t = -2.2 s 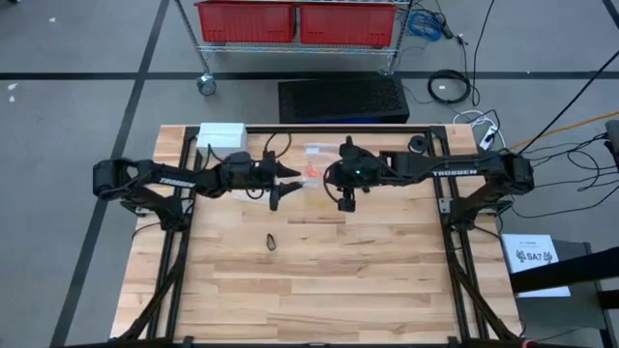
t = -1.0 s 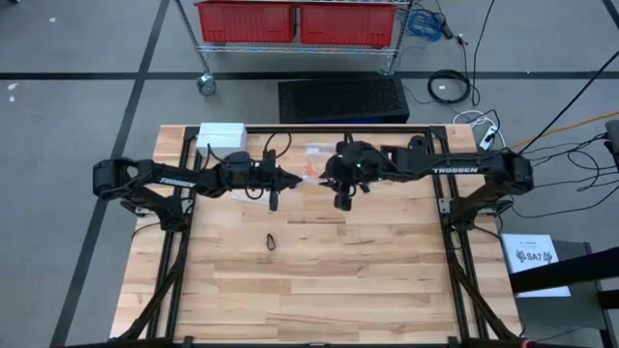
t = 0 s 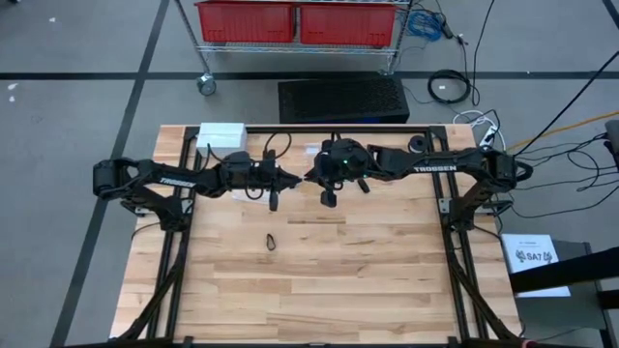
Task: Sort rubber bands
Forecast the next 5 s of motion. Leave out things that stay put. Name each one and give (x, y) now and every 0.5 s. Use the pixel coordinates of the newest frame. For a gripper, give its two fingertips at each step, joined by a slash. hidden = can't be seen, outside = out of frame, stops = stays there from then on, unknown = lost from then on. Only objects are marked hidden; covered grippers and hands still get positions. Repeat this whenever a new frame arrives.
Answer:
robot's left gripper: (302, 179)/(302, 179) (302, 179)/(302, 179) (302, 176)/(303, 180) (313, 179)/(314, 186) (313, 182)/(313, 182) (311, 176)/(311, 176) (311, 176)/(311, 176) (312, 180)/(312, 180) (312, 185)/(312, 185) (312, 183)/(312, 183) (312, 179)/(312, 179)
robot's right gripper: (305, 178)/(305, 177) (315, 180)/(315, 179) (317, 181)/(317, 180) (317, 182)/(317, 181) (319, 183)/(319, 183) (329, 188)/(329, 188) (345, 193)/(345, 193) (355, 200)/(356, 198) (361, 205)/(364, 197) (348, 197)/(353, 187) (342, 191)/(342, 190)

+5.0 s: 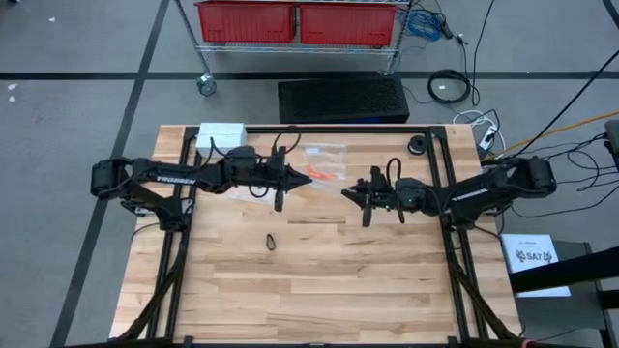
clear zip bag with yellow rubber bands: (329, 181) (327, 170) (353, 164) (373, 160) (377, 161) stops
empty clear zip bag: (255, 184) (255, 184) (255, 184) (255, 184) (255, 184) (255, 184) (256, 184) (264, 195) (269, 202) (278, 207) (294, 215)
robot's left gripper: (312, 179)/(312, 179) (305, 161)/(306, 165) (302, 157)/(305, 164) (300, 157)/(302, 164) (290, 163)/(292, 170) (260, 195)/(262, 200) (250, 198)/(250, 199) (267, 220)/(267, 220) (265, 211)/(265, 211) (289, 228)/(290, 228) (298, 221)/(298, 221)
robot's right gripper: (342, 191)/(342, 190) (349, 174)/(349, 174) (369, 155)/(369, 155) (384, 151)/(384, 151) (382, 145)/(388, 140) (373, 158)/(377, 151) (359, 184)/(359, 184) (360, 220)/(360, 220) (362, 243)/(362, 243) (352, 252)/(352, 252) (332, 247)/(332, 242)

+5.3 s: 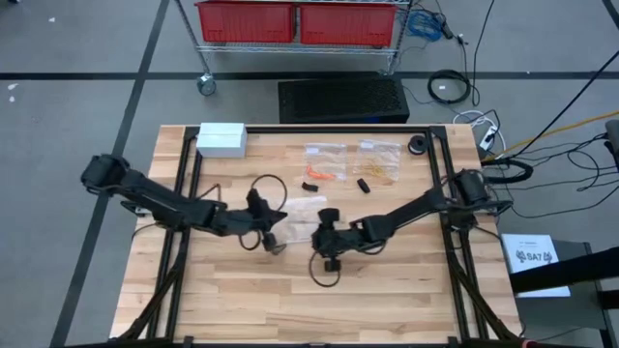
empty clear zip bag: (304, 219) (306, 218) (314, 212) (318, 203) stops
robot's left gripper: (287, 215)/(287, 215) (283, 214)/(283, 215) (283, 213)/(284, 214) (290, 205)/(291, 214) (298, 200)/(299, 209) (300, 207)/(300, 208) (298, 205)/(298, 205) (298, 203)/(298, 203) (297, 196)/(297, 196) stops
robot's right gripper: (313, 245)/(313, 235) (304, 239)/(303, 236) (320, 231)/(320, 231) (321, 211)/(321, 211) (320, 208)/(320, 208) (320, 207)/(320, 207) (316, 205)/(316, 202) (304, 205)/(304, 195) (304, 198)/(304, 198) (310, 194)/(310, 192) (302, 197)/(304, 188)

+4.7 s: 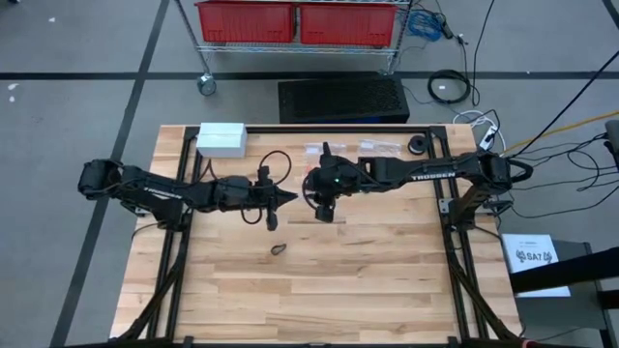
robot's left gripper: (297, 196)/(297, 196) (297, 193)/(297, 193) (297, 193)/(297, 193) (297, 194)/(297, 194) (296, 193)/(296, 193) (298, 197)/(298, 203) (299, 199)/(300, 207) (304, 200)/(305, 208) (304, 199)/(304, 199) (304, 195)/(304, 195) (302, 194)/(302, 194)
robot's right gripper: (304, 195)/(305, 189) (302, 199)/(303, 191) (302, 196)/(302, 193) (299, 198)/(300, 190) (310, 198)/(310, 198) (308, 202)/(308, 201) (306, 202)/(306, 201) (307, 202)/(307, 201) (308, 201)/(308, 201) (325, 206)/(325, 205) (345, 212)/(345, 212)

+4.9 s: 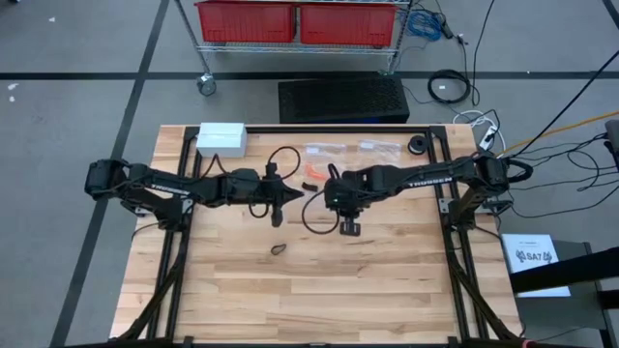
robot's right gripper: (342, 212)/(342, 211) (348, 206)/(349, 199) (322, 197)/(322, 197) (318, 196)/(318, 196) (322, 192)/(322, 192) (320, 197)/(320, 197) (320, 192)/(320, 192) (316, 199)/(316, 199) (319, 192)/(319, 192) (314, 200)/(314, 200) (313, 209)/(313, 209)

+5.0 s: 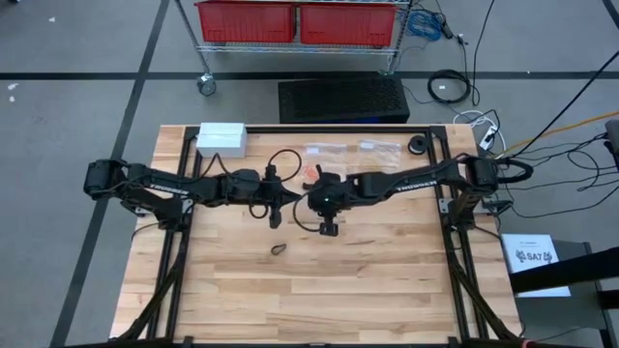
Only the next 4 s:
small black rubber band bundle: hidden hidden hidden hidden hidden hidden hidden (362, 186) (345, 184)
robot's right gripper: (313, 209)/(313, 209) (304, 203)/(305, 202) (308, 207)/(310, 196) (305, 202)/(305, 201) (306, 209)/(308, 199) (329, 204)/(331, 190) (361, 196)/(369, 185) (364, 188)/(372, 182) (349, 184)/(350, 184)

